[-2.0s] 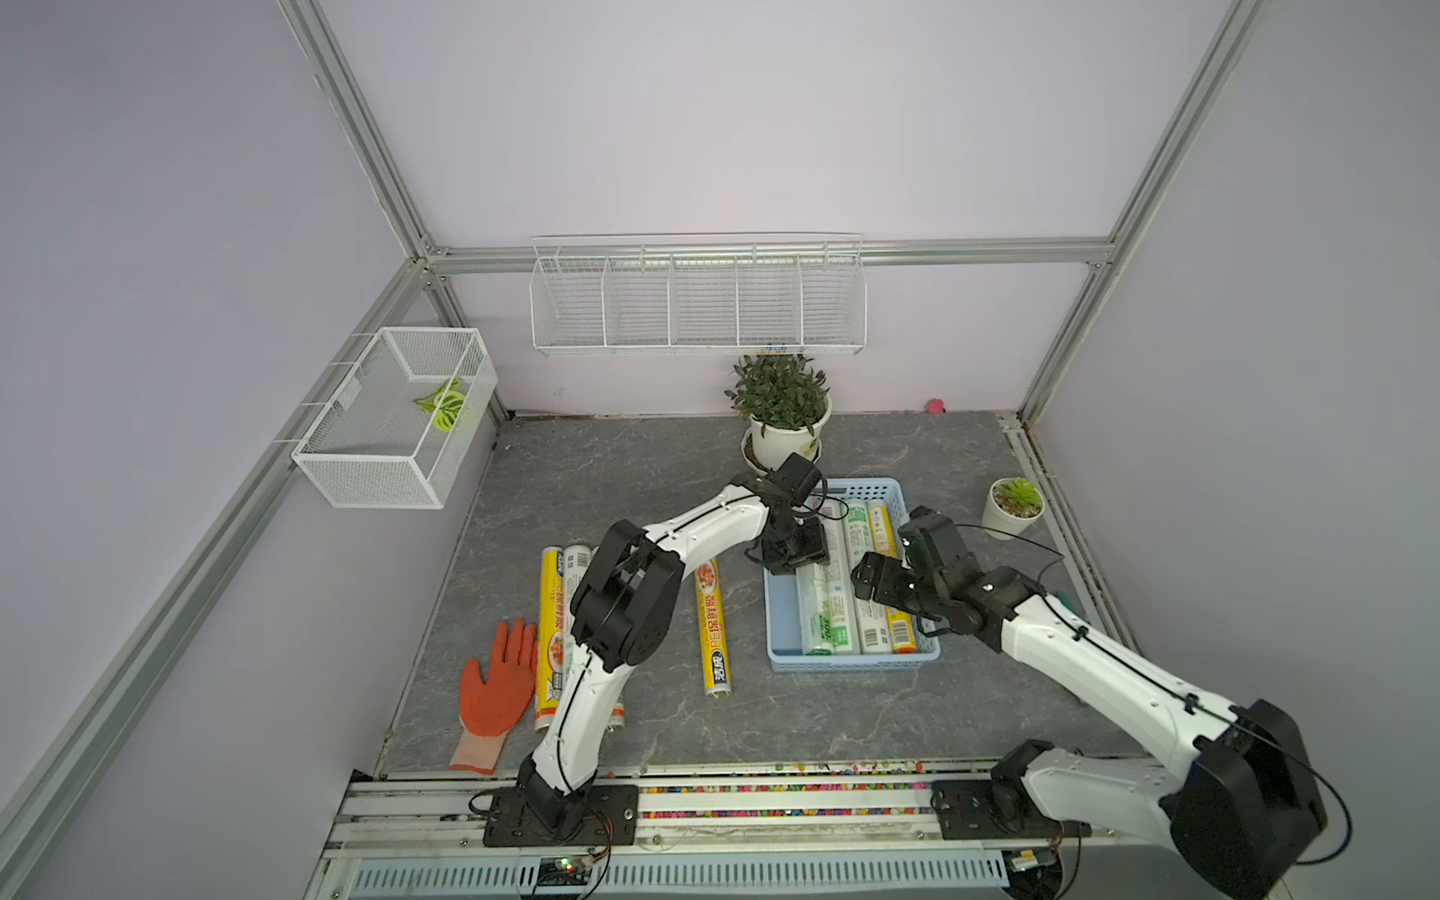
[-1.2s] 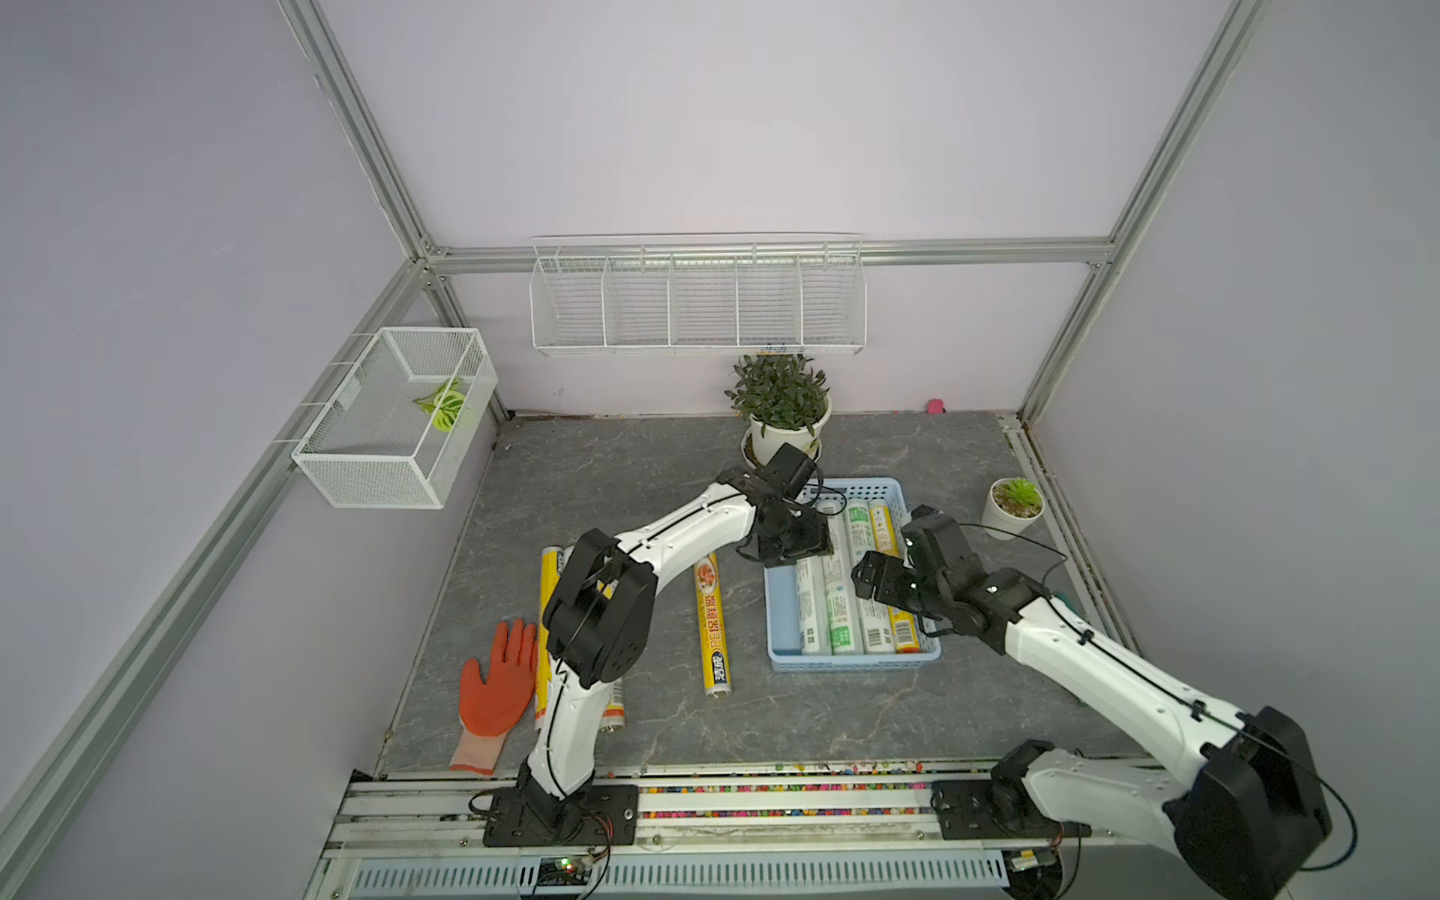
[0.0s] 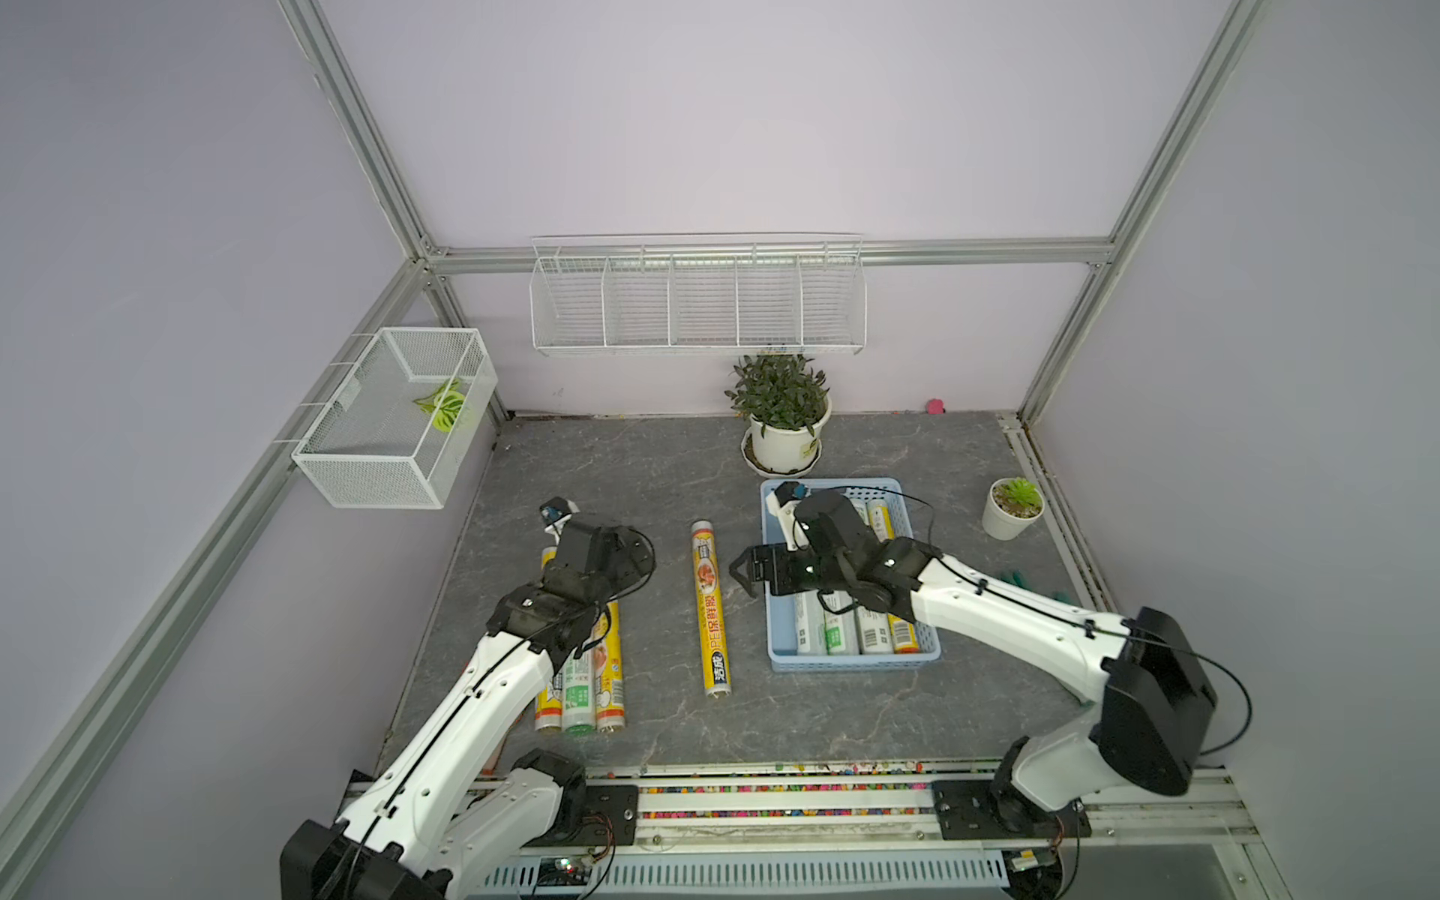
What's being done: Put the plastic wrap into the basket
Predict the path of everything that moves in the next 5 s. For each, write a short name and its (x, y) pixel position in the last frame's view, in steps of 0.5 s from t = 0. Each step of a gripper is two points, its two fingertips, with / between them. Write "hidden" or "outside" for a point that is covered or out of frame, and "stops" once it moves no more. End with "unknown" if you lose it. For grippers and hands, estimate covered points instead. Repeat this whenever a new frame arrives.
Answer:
white and green plastic wrap roll: (578, 637) (578, 637) (580, 637) (585, 637) (595, 637) (600, 637) (616, 625) (628, 596) (673, 562) (738, 548) (783, 552)
yellow plastic wrap roll: (608, 637) (608, 637) (609, 636) (614, 634) (632, 631) (650, 630) (662, 628) stops
left gripper: (603, 589)/(639, 571) (570, 606)/(609, 582) (568, 615)/(606, 592) (572, 619)/(610, 594) (583, 623)/(624, 602) (587, 625)/(626, 607) (601, 614)/(633, 604) (611, 584)/(642, 575) (655, 557)/(686, 549) (722, 541)/(754, 535) (769, 540)/(801, 535)
right gripper: (729, 567)/(752, 596) (654, 594)/(676, 618) (626, 606)/(647, 628) (621, 607)/(641, 630) (643, 602)/(661, 622) (648, 601)/(666, 621) (654, 595)/(672, 617) (675, 585)/(693, 610) (725, 567)/(741, 601) (793, 557)/(806, 594) (831, 564)/(842, 598)

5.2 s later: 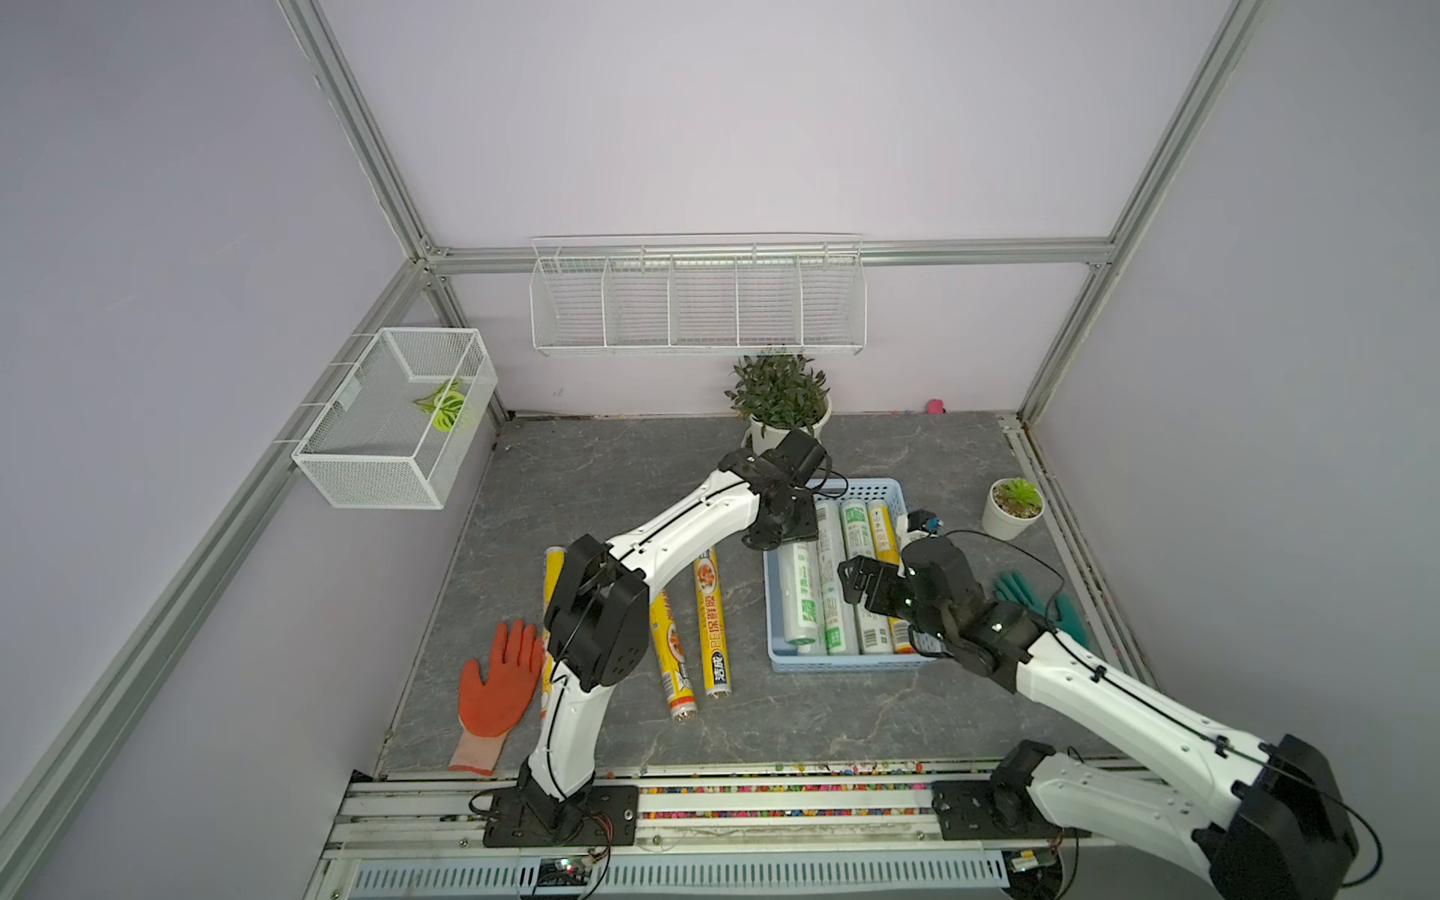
left gripper: (783, 542)/(814, 538) (782, 552)/(816, 549) (778, 562)/(814, 560) (778, 562)/(817, 560) (781, 562)/(820, 559) (764, 557)/(802, 553) (727, 560)/(763, 552) (681, 581)/(719, 570) (688, 596)/(728, 587) (692, 600)/(731, 595) (693, 603)/(729, 600)
right gripper: (837, 569)/(848, 603) (842, 571)/(851, 605) (842, 574)/(853, 607) (832, 578)/(844, 610) (829, 578)/(842, 610) (814, 572)/(832, 604) (786, 569)/(806, 602) (741, 581)/(760, 612) (741, 587)/(757, 616) stops

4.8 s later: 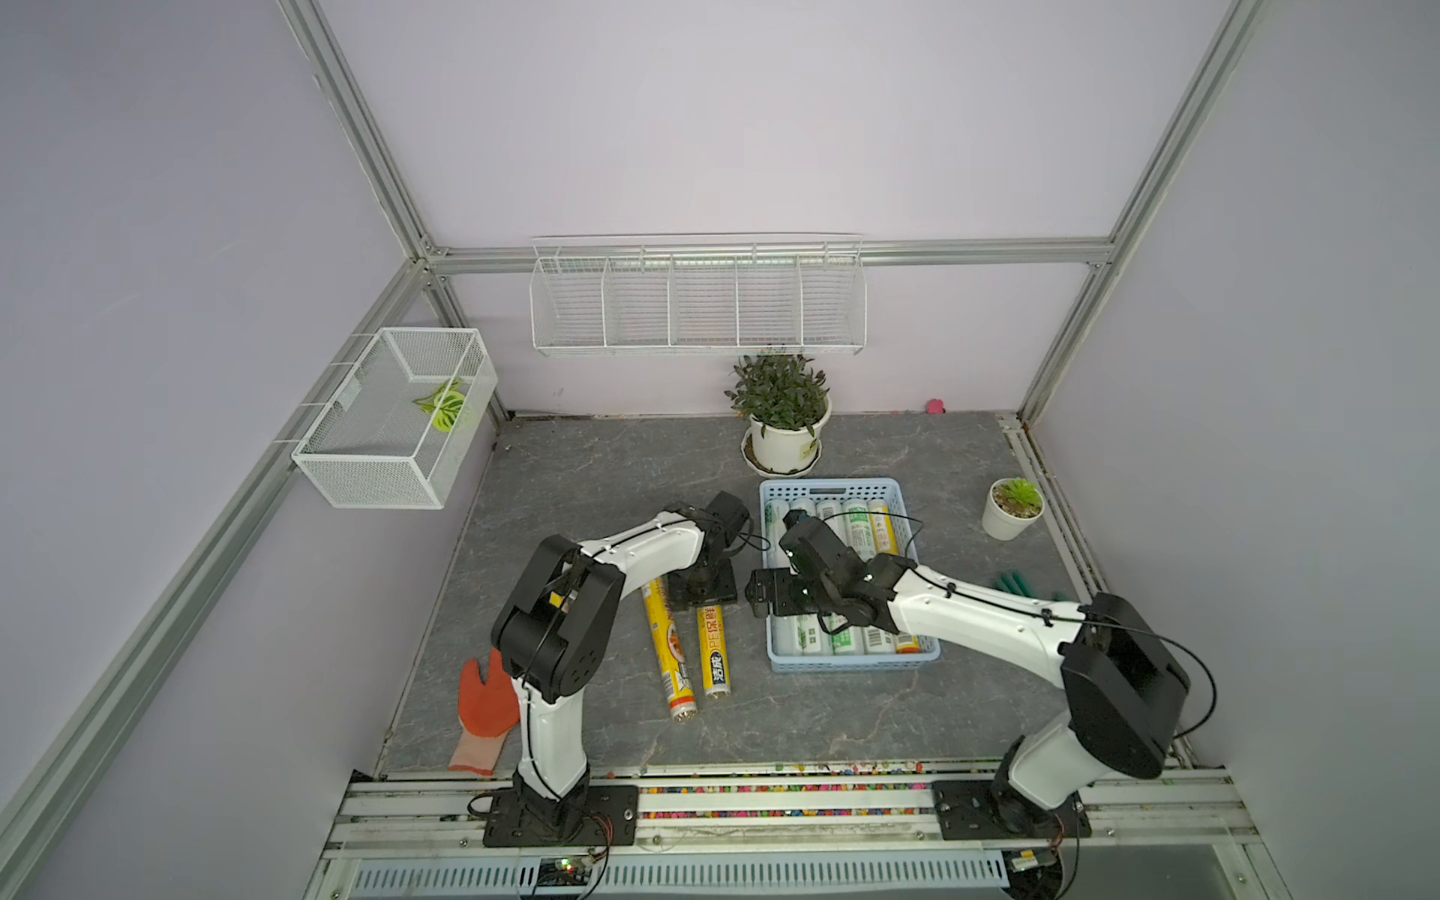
yellow plastic wrap roll with red lettering: (709, 607) (704, 610) (711, 574) (790, 542) (830, 553) (848, 556) (850, 565) stops
left gripper: (695, 603)/(731, 601) (691, 603)/(724, 598) (698, 567)/(729, 562) (774, 540)/(806, 533) (814, 549)/(846, 542) (832, 553)/(862, 547) (834, 562)/(863, 556) (837, 564)/(866, 558) (832, 563)/(868, 554) (803, 556)/(837, 549) (702, 574)/(736, 560)
right gripper: (745, 592)/(756, 617) (749, 592)/(760, 619) (767, 576)/(778, 610) (832, 558)/(837, 594) (884, 562)/(889, 594) (893, 574)/(904, 601) (890, 583)/(902, 610) (887, 585)/(900, 610) (885, 583)/(900, 610) (877, 574)/(895, 603) (796, 560)/(819, 590)

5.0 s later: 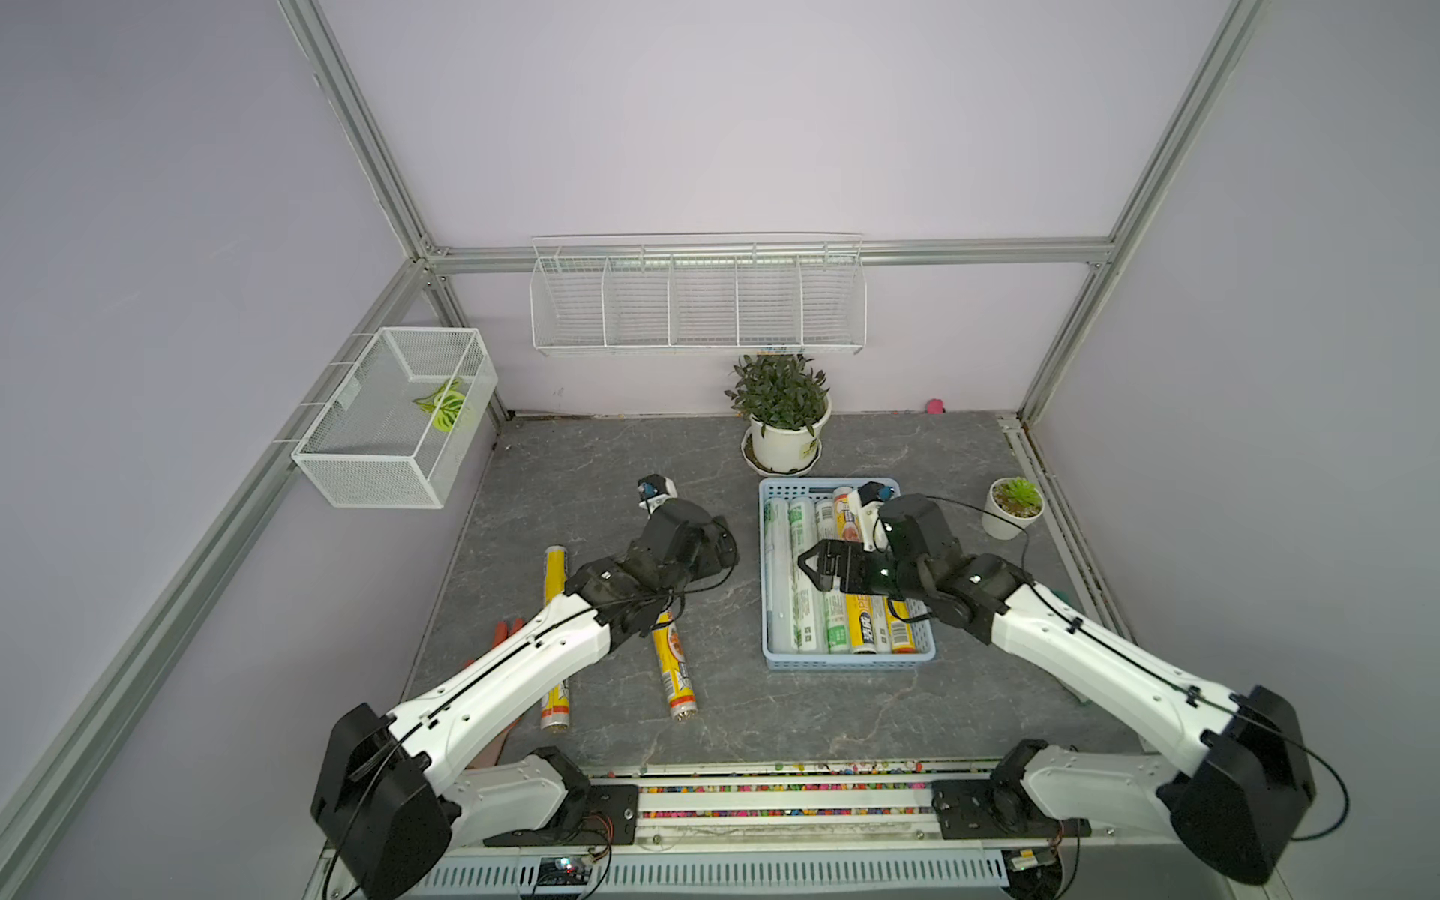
yellow plastic wrap roll: (664, 628) (664, 628) (664, 628) (664, 628) (662, 628) (662, 611) (683, 565) (736, 531) (803, 529) (826, 540) (827, 551)
left gripper: (702, 574)/(736, 560) (644, 601)/(675, 587) (644, 613)/(682, 600) (644, 618)/(684, 605) (646, 621)/(678, 611) (648, 602)/(679, 593) (667, 563)/(698, 557) (720, 538)/(750, 531) (787, 527)/(819, 522) (810, 532)/(842, 528) (811, 542)/(843, 538)
right gripper: (796, 560)/(819, 589) (709, 585)/(727, 614) (702, 594)/(716, 621) (703, 598)/(717, 625) (708, 601)/(720, 625) (718, 597)/(729, 624) (758, 579)/(769, 612) (821, 556)/(828, 596) (867, 558)/(872, 596) (876, 570)/(881, 604) (872, 575)/(877, 607)

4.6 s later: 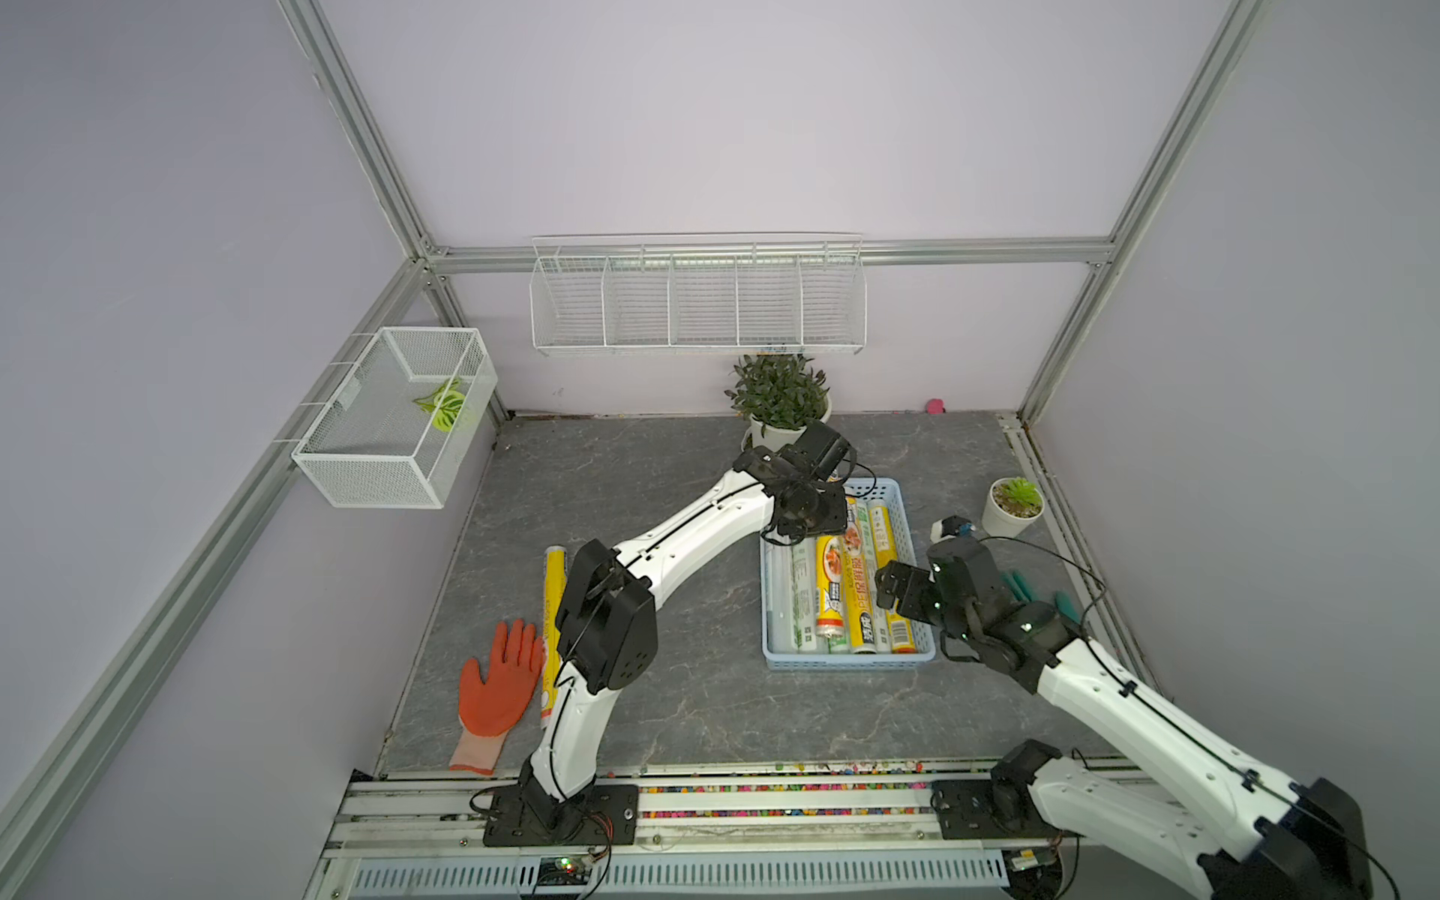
yellow plastic wrap roll: (556, 637) (556, 637) (556, 637) (556, 637) (556, 637) (556, 637) (556, 637) (556, 637) (560, 636) (570, 632) (588, 622)
left gripper: (812, 535)/(844, 531) (811, 545)/(843, 540) (810, 554)/(842, 549) (805, 558)/(842, 553) (799, 559)/(839, 552) (765, 546)/(801, 539) (672, 562)/(708, 551) (578, 577)/(614, 563) (549, 598)/(590, 577) (564, 618)/(609, 592) (575, 622)/(615, 598)
right gripper: (875, 574)/(880, 607) (871, 575)/(876, 607) (866, 576)/(872, 607) (857, 578)/(866, 607) (856, 577)/(866, 606) (836, 554)/(852, 588) (790, 565)/(810, 596) (744, 575)/(768, 605) (692, 594)/(716, 622) (655, 614)/(676, 640) (673, 607)/(692, 634)

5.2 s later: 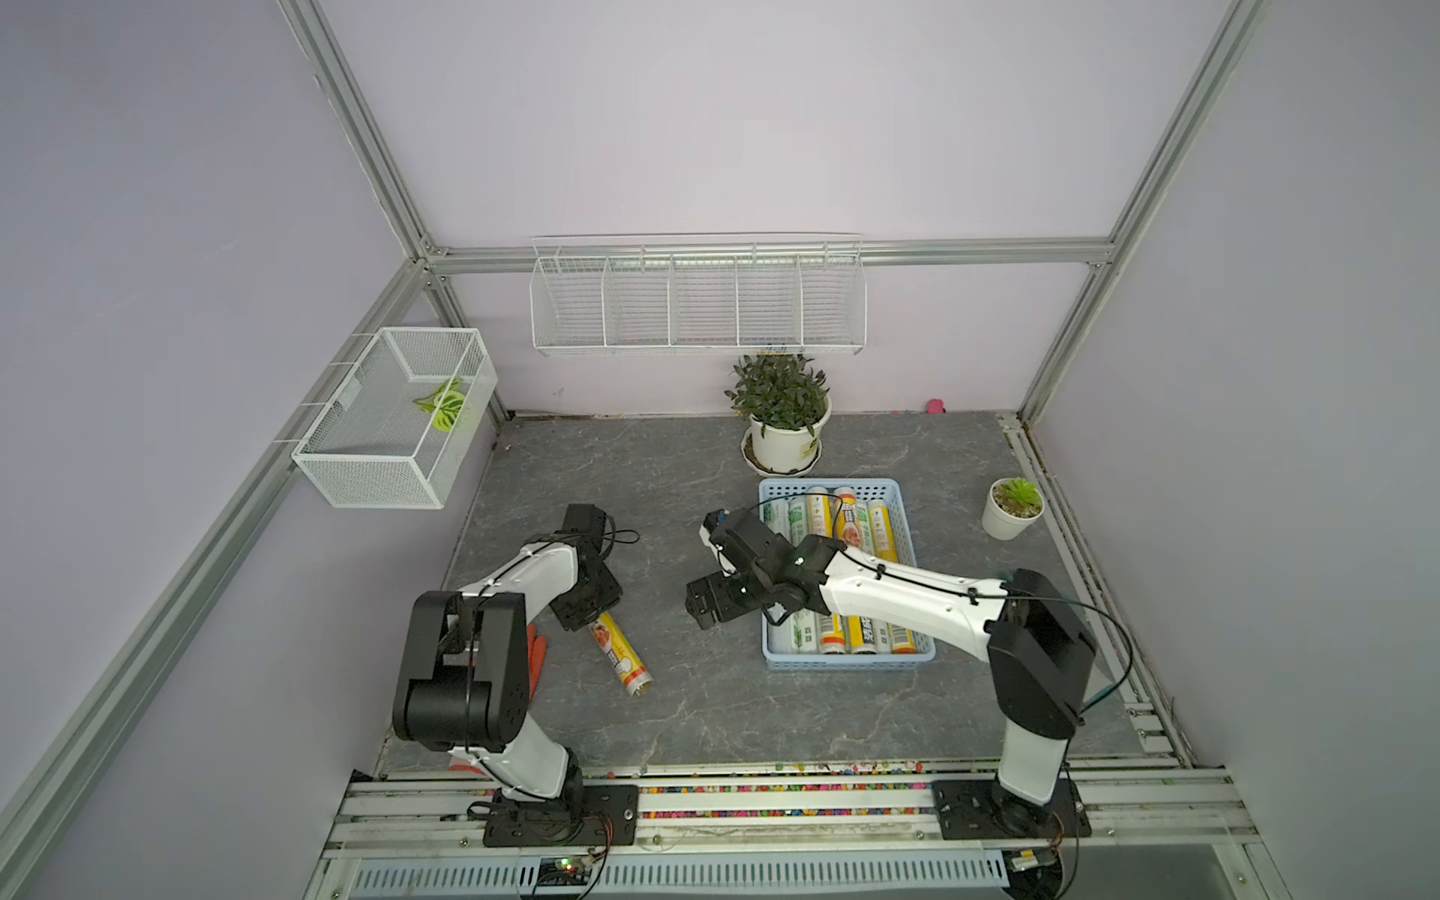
yellow plastic wrap roll: (596, 617) (630, 608) (666, 582) (748, 553) (783, 558) (794, 569) stops
left gripper: (580, 623)/(616, 598) (614, 608)/(648, 594) (650, 582)/(680, 573) (735, 553)/(764, 546) (770, 549)/(799, 542) (778, 562)/(807, 555) (785, 569)/(814, 562) (781, 563)/(814, 554) (778, 564)/(813, 557) (773, 560)/(809, 552) (752, 553)/(786, 544)
right gripper: (684, 603)/(702, 630) (705, 595)/(723, 624) (736, 581)/(752, 617) (793, 562)/(802, 602) (824, 556)/(833, 594) (828, 566)/(839, 600) (830, 569)/(839, 603) (830, 571)/(841, 605) (832, 571)/(842, 605) (837, 571)/(846, 604) (894, 553)/(890, 588)

